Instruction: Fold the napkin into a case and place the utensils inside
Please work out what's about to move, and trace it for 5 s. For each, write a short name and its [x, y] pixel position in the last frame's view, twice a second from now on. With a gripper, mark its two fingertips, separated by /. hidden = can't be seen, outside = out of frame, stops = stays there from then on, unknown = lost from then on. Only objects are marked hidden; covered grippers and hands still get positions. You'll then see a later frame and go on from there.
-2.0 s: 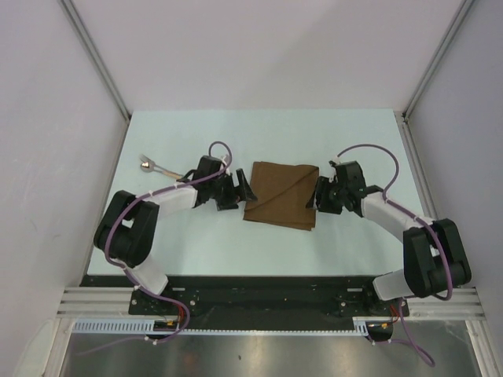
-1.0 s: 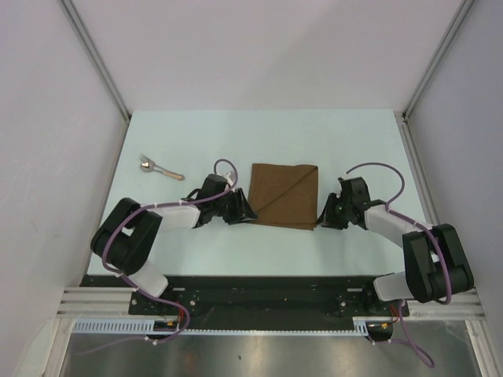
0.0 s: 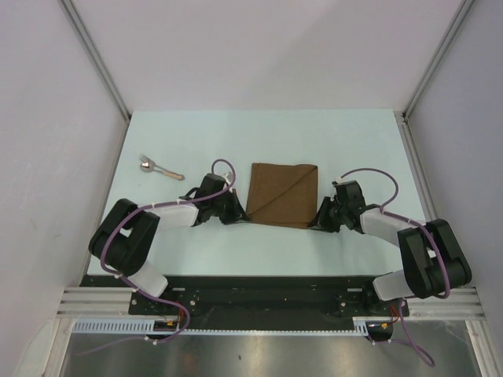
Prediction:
robot's left gripper: [249, 219]/[249, 219] [248, 220]/[248, 220] [252, 224]/[253, 224] [246, 226]/[251, 224] [248, 222]/[253, 220] [248, 220]/[254, 218] [254, 214]/[254, 214] [252, 220]/[252, 220] [247, 225]/[258, 221] [261, 159]/[272, 158] [262, 158]/[267, 159]
robot's right gripper: [309, 226]/[311, 227] [318, 226]/[319, 227] [319, 223]/[324, 226] [319, 219]/[321, 220] [316, 218]/[318, 219] [316, 217]/[318, 218] [318, 213]/[318, 213] [322, 223]/[322, 223] [322, 223]/[327, 224] [309, 198]/[314, 200] [305, 209]/[307, 210]

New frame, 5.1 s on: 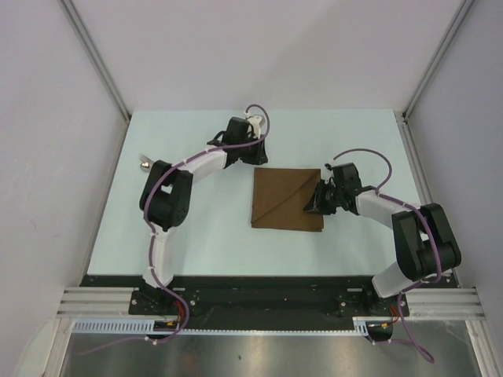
robot's left gripper: [262, 160]/[267, 161] [258, 169]/[264, 170] [262, 169]/[265, 169] [264, 169]/[264, 169] [260, 171]/[260, 171] [256, 169]/[256, 169] [249, 167]/[255, 166] [249, 177]/[249, 177] [260, 203]/[260, 203] [259, 216]/[259, 216] [256, 224]/[256, 224]
robot's right gripper: [305, 209]/[307, 210] [306, 213]/[308, 214] [306, 213]/[307, 213] [310, 215]/[310, 215] [310, 213]/[311, 214] [309, 213]/[310, 213] [309, 203]/[310, 204] [312, 174]/[314, 175] [310, 174]/[310, 174] stops

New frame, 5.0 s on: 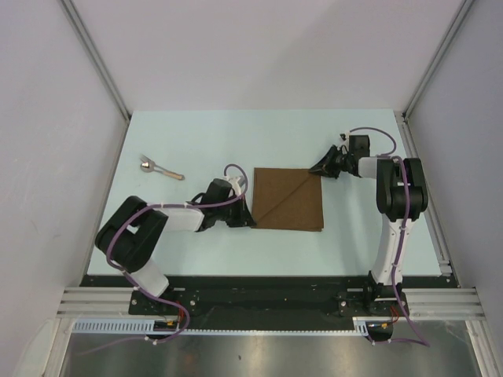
brown cloth napkin: [287, 200] [287, 200] [287, 200] [287, 200] [287, 200] [287, 199] [289, 199] [289, 200] [289, 200] [283, 203] [274, 207]
robot's left gripper: [256, 224]/[256, 224] [252, 210]/[257, 210] [189, 184]/[210, 175] [173, 192]/[194, 179] [175, 193]/[196, 180] [176, 193]/[197, 180] [207, 191]/[224, 177] [242, 181]/[257, 166] [248, 186]/[261, 172] [255, 182]/[261, 175] [249, 180]/[249, 180]
robot's right gripper: [311, 170]/[311, 170] [311, 165]/[318, 169] [257, 189]/[282, 188] [244, 220]/[255, 216] [248, 222]/[258, 219] [256, 222]/[259, 222] [261, 224]/[261, 224] [263, 219]/[263, 219] [263, 215]/[263, 215] [264, 215]/[264, 215] [256, 223]/[256, 223]

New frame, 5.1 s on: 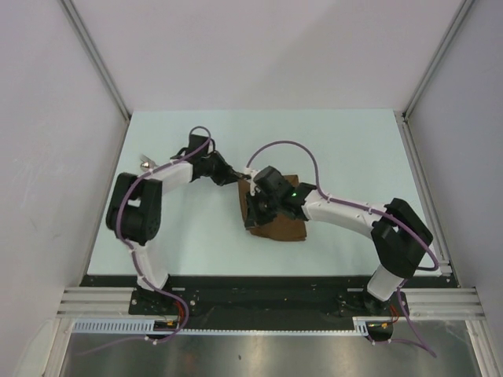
brown cloth napkin: [273, 208] [218, 209] [211, 209] [252, 212] [267, 209] [267, 209] [267, 209] [268, 209] [272, 210] [272, 210] [279, 208]
robot's left gripper: [242, 178]/[242, 178] [189, 155]/[189, 155] [238, 178]/[238, 178] [280, 178]/[280, 178] [291, 161]/[306, 156] [252, 186]/[263, 186] [236, 212]/[246, 212] [229, 207]/[239, 206] [226, 202]/[237, 201] [226, 202]/[235, 200] [226, 198]/[237, 193]
robot's right gripper: [247, 226]/[247, 226] [187, 219]/[187, 219] [236, 234]/[236, 234] [282, 230]/[282, 230] [302, 226]/[318, 233] [297, 220]/[308, 223] [299, 228]/[305, 229] [299, 228]/[299, 228] [308, 229]/[308, 229] [303, 231]/[313, 233] [315, 227]/[316, 227]

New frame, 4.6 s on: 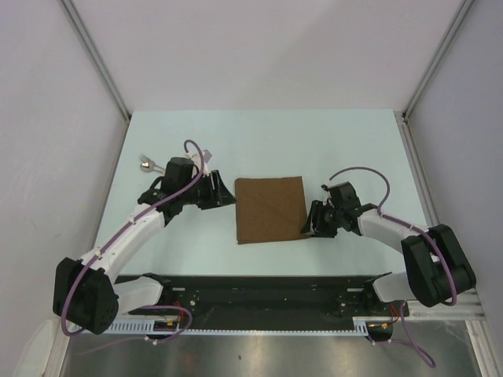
brown cloth napkin: [272, 210] [281, 208] [285, 207] stops
robot's left gripper: [226, 202]/[235, 200] [231, 197]/[240, 192] [228, 193]/[239, 185] [211, 193]/[223, 184] [212, 200]/[224, 191] [233, 199]/[238, 196] [255, 189]/[255, 189] [262, 204]/[262, 204] [266, 209]/[266, 209] [265, 208]/[265, 208] [232, 190]/[234, 189]
robot's right gripper: [301, 233]/[311, 235] [321, 221]/[325, 223] [294, 202]/[316, 199] [257, 234]/[269, 228] [253, 233]/[265, 227] [262, 238]/[269, 235] [262, 242]/[266, 241] [284, 212]/[290, 212] [320, 214]/[320, 214] [330, 227]/[330, 227] [285, 208]/[302, 207]

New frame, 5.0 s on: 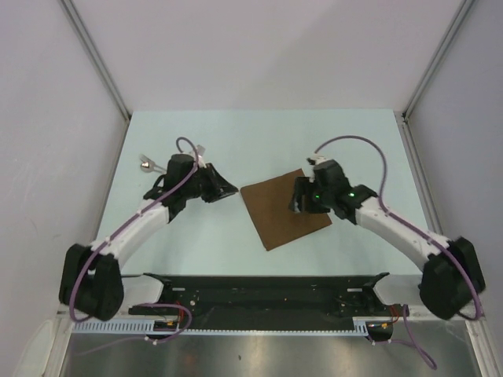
brown cloth napkin: [286, 209] [286, 209] [286, 209] [288, 209] [292, 209] [296, 206] stops
robot's left gripper: [235, 191]/[237, 190] [208, 187]/[212, 185] [213, 193]/[217, 190] [230, 205]/[241, 196] [245, 196]/[255, 186] [252, 193]/[257, 189] [265, 200]/[267, 199] [264, 181]/[266, 179] [271, 176]/[273, 174] [274, 179]/[275, 177] [275, 180]/[276, 179]
robot's right gripper: [290, 208]/[307, 207] [243, 217]/[257, 212] [255, 216]/[257, 215] [262, 213]/[262, 213] [264, 212]/[264, 212] [276, 206]/[276, 206] [284, 202]/[284, 202] [290, 203]/[290, 203] [293, 201]/[293, 201] [293, 201]/[295, 202] [294, 202]/[309, 204]

